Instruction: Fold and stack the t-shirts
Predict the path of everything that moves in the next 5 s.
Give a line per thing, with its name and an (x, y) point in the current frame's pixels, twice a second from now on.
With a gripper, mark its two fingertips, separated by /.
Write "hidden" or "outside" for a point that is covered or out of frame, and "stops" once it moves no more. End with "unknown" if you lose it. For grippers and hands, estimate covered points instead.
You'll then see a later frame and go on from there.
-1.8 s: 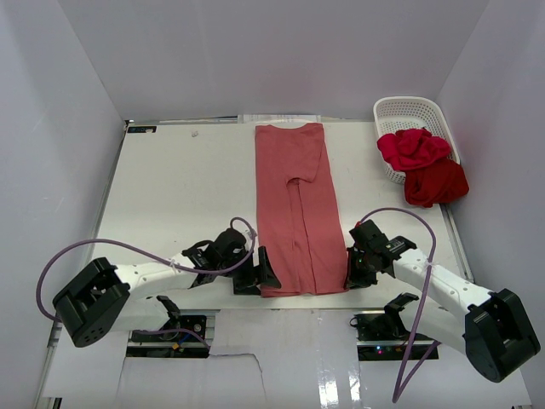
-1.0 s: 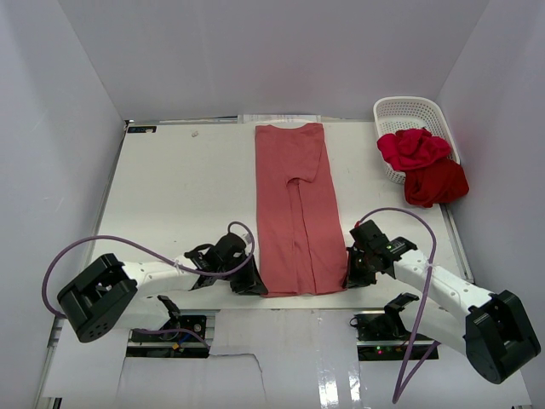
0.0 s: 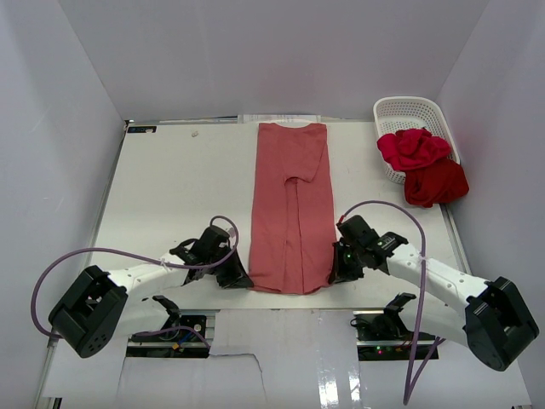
dusty pink t-shirt: (292, 211) (291, 205) (291, 196) (293, 185) (293, 177) stops
robot's left gripper: (252, 285)/(252, 285) (264, 271)/(264, 271) (268, 243)/(268, 243) (273, 202)/(273, 202) (268, 173)/(268, 173) (267, 171)/(267, 171) (262, 165)/(262, 165) (265, 171)/(265, 171) (264, 168)/(264, 168) (260, 172)/(268, 164) (254, 167)/(269, 154)
robot's right gripper: (330, 281)/(330, 281) (324, 258)/(324, 258) (327, 242)/(327, 242) (326, 206)/(326, 206) (323, 173)/(323, 173) (325, 165)/(325, 165) (325, 171)/(325, 171) (324, 165)/(324, 165) (324, 167)/(324, 167) (321, 165)/(327, 166) (325, 155)/(337, 157)

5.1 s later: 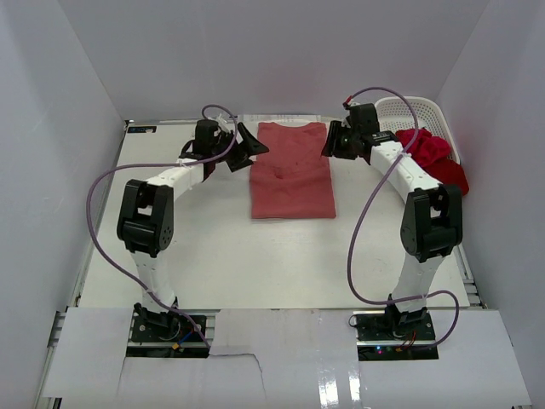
dusty pink t-shirt: (293, 173) (293, 173) (293, 173) (292, 177) (291, 182) (287, 182) (284, 184) (283, 191) (282, 196) stops
robot's left gripper: (254, 162)/(268, 150) (280, 183)/(280, 183) (289, 198)/(289, 198) (287, 210)/(287, 210) (285, 217)/(285, 217) (282, 221)/(282, 221) (279, 233)/(279, 233) (277, 238)/(277, 238) (276, 243)/(276, 242) stops
robot's right gripper: (323, 153)/(334, 154) (296, 165)/(307, 167) (290, 161)/(296, 163) (281, 181)/(283, 182) (280, 201)/(280, 201) (270, 191)/(271, 191) (274, 161)/(275, 162) (274, 158)/(286, 157) (282, 184)/(295, 175) (280, 203)/(289, 194) (284, 196)/(286, 194)

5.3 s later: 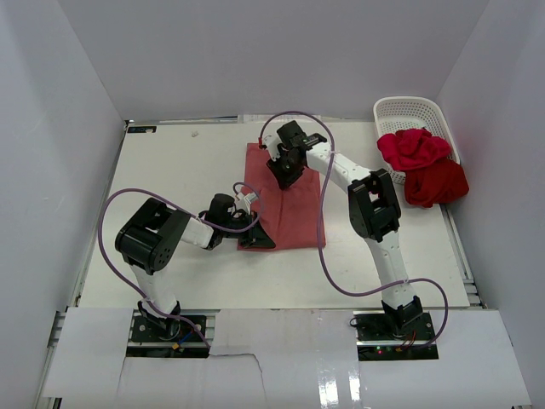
robot's left gripper: (275, 246)/(275, 246) (274, 246)/(276, 246) (270, 204)/(280, 199) (255, 191)/(267, 185) (251, 194)/(264, 188) (250, 195)/(263, 189) (249, 180)/(262, 174) (235, 176)/(247, 173) (235, 178)/(244, 176) (238, 186)/(248, 185) (241, 191)/(245, 191)
robot's right gripper: (281, 187)/(286, 183) (282, 179)/(294, 170) (303, 183)/(316, 178) (306, 188)/(317, 185) (312, 189)/(315, 189) (316, 186)/(316, 186) (322, 189)/(322, 189) stops

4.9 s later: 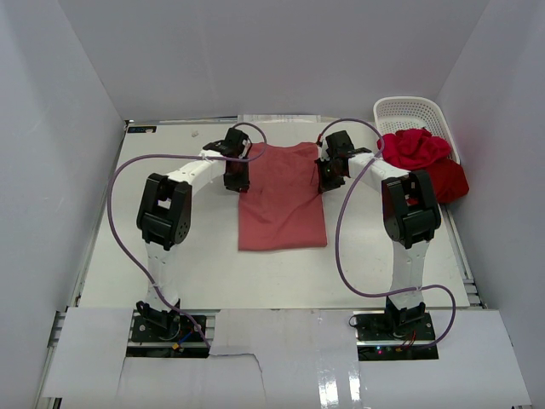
robot's left gripper: (240, 190)/(246, 190) (243, 186)/(245, 186) (243, 184)/(245, 184) (237, 188)/(237, 188) (236, 183)/(245, 181) (224, 178)/(249, 172) (226, 234)/(247, 224) (229, 237)/(249, 227) (232, 239)/(250, 230) (238, 244)/(252, 236) (250, 242)/(250, 242)
robot's right gripper: (320, 190)/(321, 190) (320, 190)/(321, 190) (321, 190)/(321, 190) (322, 190)/(322, 190) (321, 189)/(326, 188) (322, 182)/(337, 181) (321, 238)/(338, 237) (315, 240)/(328, 240) (319, 240)/(320, 240) stops

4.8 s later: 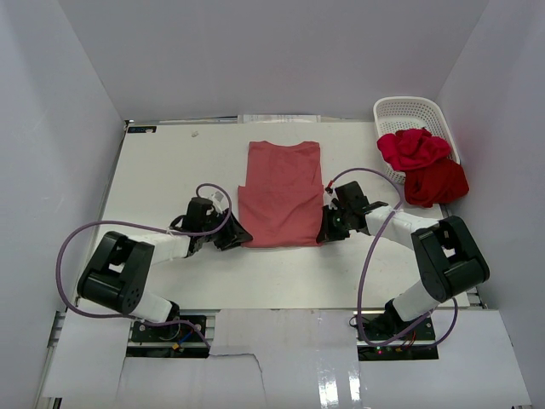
dusty pink t-shirt: (283, 198) (283, 199) (283, 230) (288, 231) (291, 216) (290, 205) (291, 203) (291, 199) (293, 188) (293, 183) (292, 181)
robot's left gripper: (244, 242)/(252, 237) (249, 245)/(249, 245) (247, 277)/(247, 277) (251, 265)/(251, 265) (257, 228)/(257, 228) (257, 195)/(257, 195) (260, 185)/(260, 185) (261, 177)/(261, 177) (264, 167)/(264, 167) (249, 174)/(260, 162) (241, 151)/(255, 137)
robot's right gripper: (318, 240)/(318, 240) (319, 243)/(319, 243) (320, 279)/(320, 279) (321, 271)/(321, 271) (324, 247)/(324, 247) (334, 215)/(334, 215) (332, 196)/(332, 196) (330, 184)/(330, 184) (326, 164)/(326, 164) (322, 153)/(336, 156) (324, 142)/(341, 143)

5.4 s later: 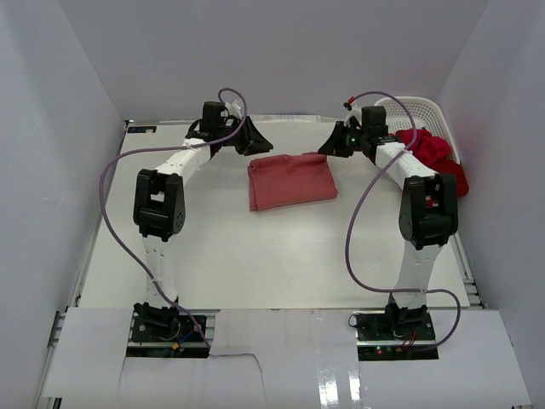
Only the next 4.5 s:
dusty pink t-shirt: (292, 181) (292, 181) (291, 187) (288, 191) (289, 201) (293, 220) (292, 227) stops
robot's left gripper: (270, 150)/(273, 147) (295, 158)/(295, 158) (301, 175)/(301, 175) (293, 169)/(293, 169) (256, 118)/(256, 118) (271, 194)/(271, 194) (282, 229)/(282, 229) (280, 242)/(280, 242) stops
robot's right gripper: (318, 151)/(318, 151) (301, 178)/(301, 178) (301, 199)/(301, 199) (297, 203)/(297, 203) (298, 209)/(298, 209) (300, 236)/(300, 236) (296, 243)/(296, 243) (299, 239)/(300, 239) (292, 225)/(292, 225) (316, 218)/(316, 218)

